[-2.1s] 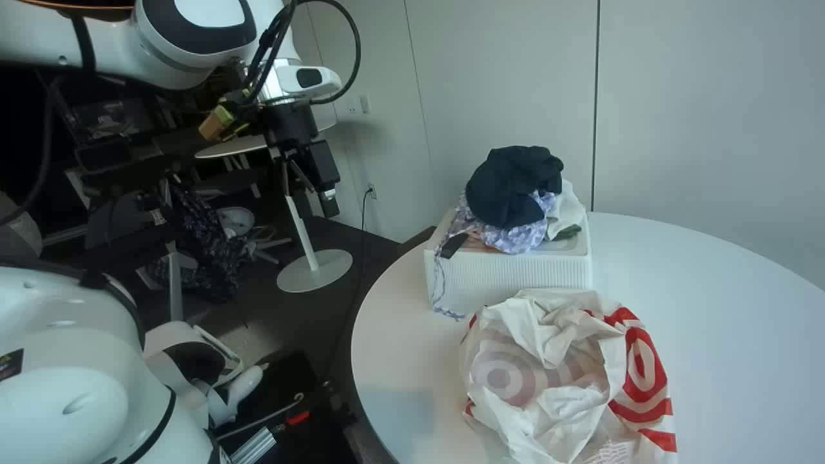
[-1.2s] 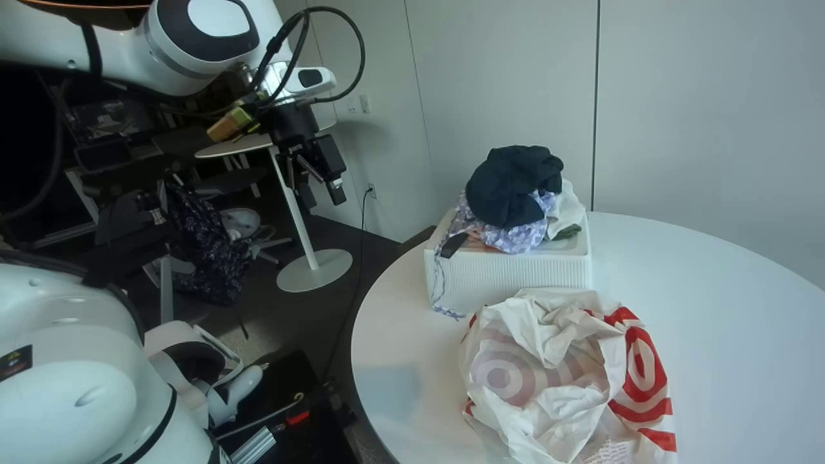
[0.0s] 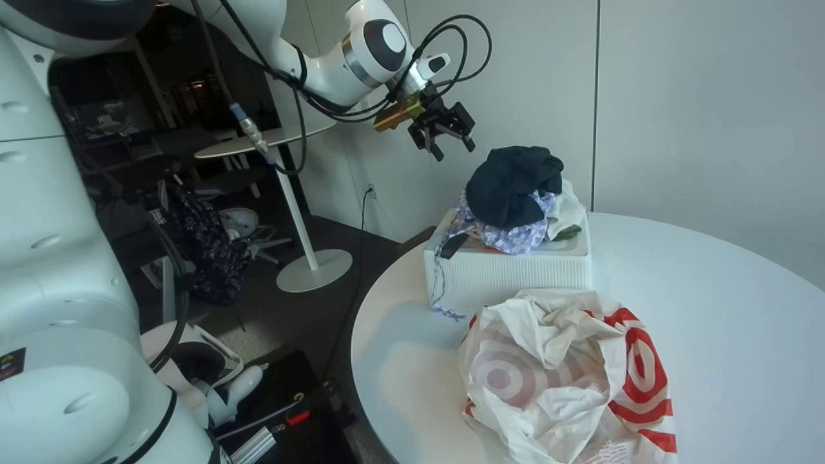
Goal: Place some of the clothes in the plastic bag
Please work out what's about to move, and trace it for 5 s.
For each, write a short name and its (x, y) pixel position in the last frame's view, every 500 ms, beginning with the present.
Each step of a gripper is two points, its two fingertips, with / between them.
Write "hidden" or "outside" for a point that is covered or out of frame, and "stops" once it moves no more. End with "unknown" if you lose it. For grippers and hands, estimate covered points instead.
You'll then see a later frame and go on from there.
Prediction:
dark navy garment: (513, 186) (513, 186) (513, 186) (509, 182) (503, 178) (487, 142) (503, 133) (527, 142) (545, 250) (551, 299) (556, 317)
gripper: (474, 149)/(445, 159) (501, 159)/(472, 167) (512, 166)/(487, 171) (498, 171)/(488, 172) (485, 169)/(483, 170) (471, 94)/(468, 94) outside (514, 2)/(513, 3) (553, 142)/(552, 141) (559, 198)/(558, 196) (559, 217)/(560, 215)

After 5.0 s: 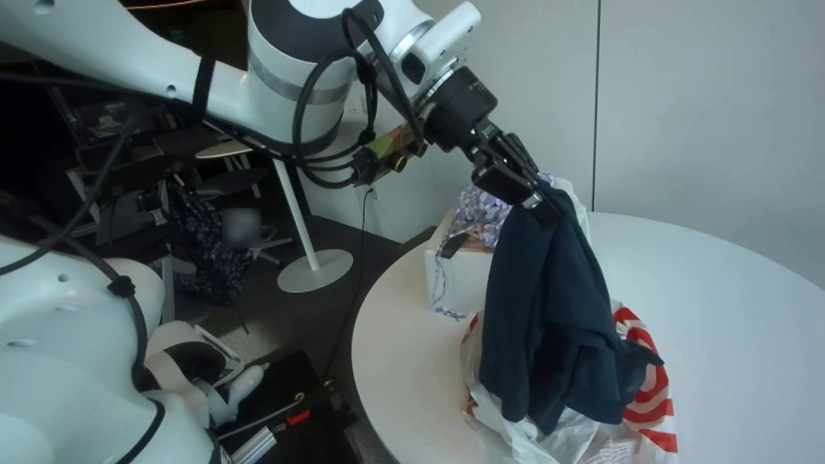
dark navy garment: (556, 317) (546, 352) (539, 366) (545, 377) (558, 384) (564, 383) (570, 383) stops
white and red plastic bag: (569, 380) (569, 380) (569, 380) (571, 381) (578, 382) (585, 382) (592, 383) stops
gripper: (559, 217)/(560, 215) (518, 272)/(518, 269) (510, 307)/(509, 304) (507, 349)/(506, 345) (558, 349)/(554, 345) (556, 366)/(551, 359) (581, 330)/(566, 310) (512, 241)/(499, 227) (431, 185)/(414, 184) (438, 172)/(417, 174) (477, 177)/(454, 178)

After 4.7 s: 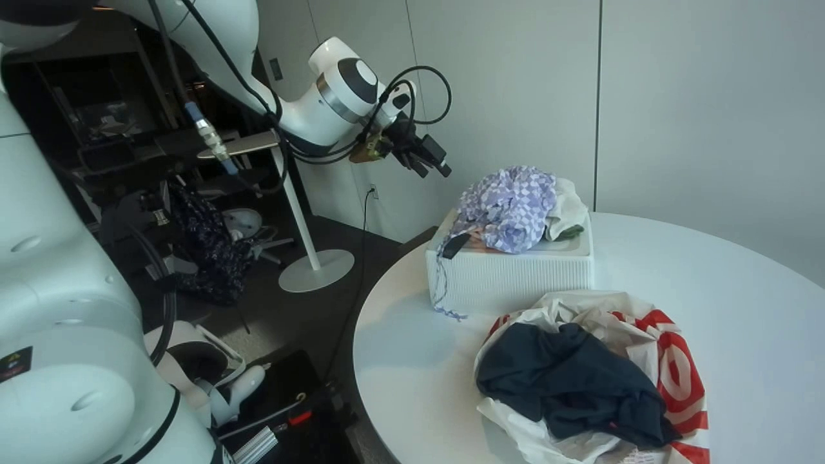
purple checkered garment: (507, 209) (507, 209) (507, 209) (508, 210) (508, 210) (506, 207) (499, 181) (504, 123) (561, 97) (640, 109) (661, 137)
gripper: (448, 173)/(427, 175) (490, 177)/(468, 178) (499, 182)/(476, 182) (512, 194)/(489, 193) (513, 205)/(498, 203) (505, 207)/(502, 206) (490, 141)/(488, 141) (496, 37)/(494, 36) outside outside outside

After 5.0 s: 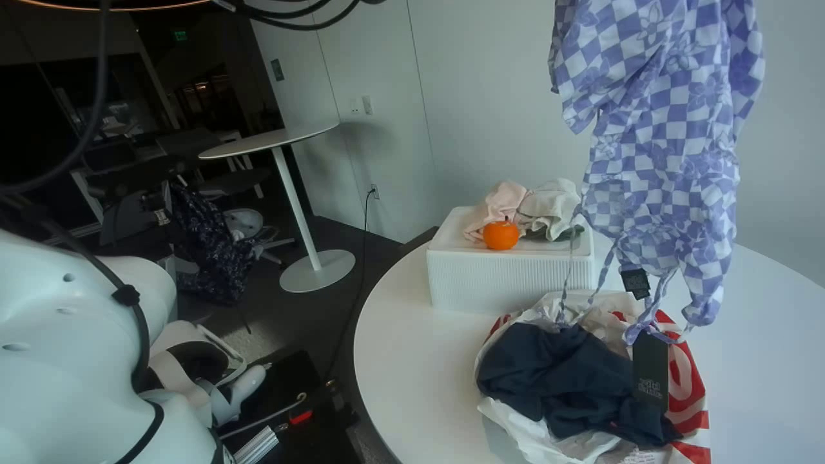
purple checkered garment: (661, 137) (636, 194) (611, 251) (602, 301) (598, 344) (607, 367) (611, 375) (609, 377) (606, 373) stops
gripper: outside (637, 43)/(638, 38) (602, 121)/(603, 116) (562, 204)/(563, 200) (577, 253)/(577, 250) (590, 323)/(590, 319) (580, 364)/(579, 360) (572, 386)/(571, 376) (581, 345)/(576, 317) (571, 276)/(568, 249) (515, 229)/(511, 208)

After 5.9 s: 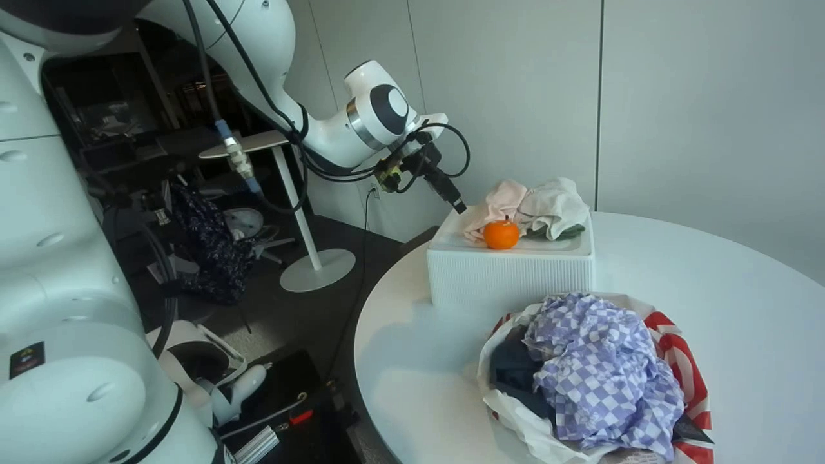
pale pink cloth: (496, 210) (496, 210) (496, 210) (497, 211) (498, 211) (487, 205) (476, 152) (516, 99) (542, 153) (554, 236) (551, 302)
gripper: (463, 211)/(449, 200) (471, 197)/(453, 191) (501, 203)/(480, 199) (513, 218)/(492, 212) (504, 224)/(494, 220) (482, 209)/(478, 206) (467, 143)/(463, 140) (499, 80)/(494, 77) (541, 103)/(538, 98) (526, 210)/(525, 203) (531, 286)/(530, 279)

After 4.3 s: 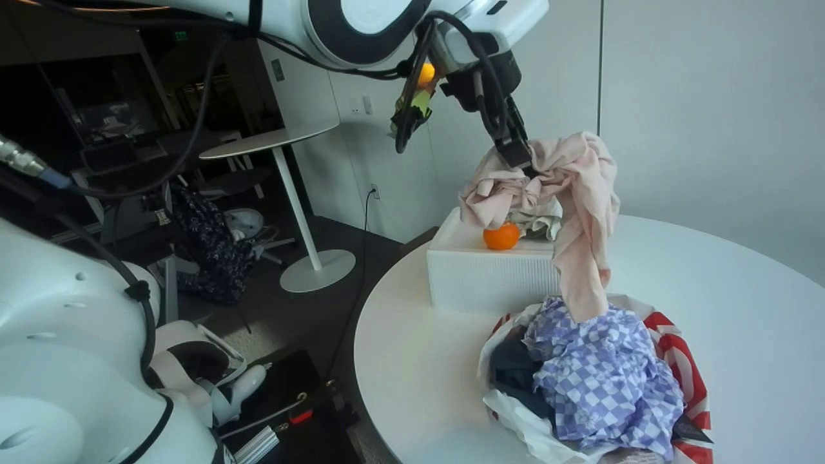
dark navy garment: (579, 385) (579, 385) (579, 385) (580, 388) (604, 397) stops
purple checkered garment: (603, 371) (603, 371) (603, 374) (607, 380) (635, 389) (641, 389) stops
pale pink cloth: (557, 206) (548, 291) (556, 324) (569, 337) (592, 351) (596, 350) (596, 345) stops
white and red plastic bag: (597, 385) (597, 385) (597, 385) (597, 385) (620, 390) (625, 391) stops
gripper: (534, 177)/(532, 170) (531, 264)/(530, 257) (534, 310)/(534, 303) (549, 336)/(547, 329) (583, 378)/(579, 370) (579, 384)/(572, 369) (611, 332)/(588, 306) (578, 259)/(557, 245) (541, 287)/(523, 271) (531, 314)/(513, 294) (541, 323)/(523, 302)

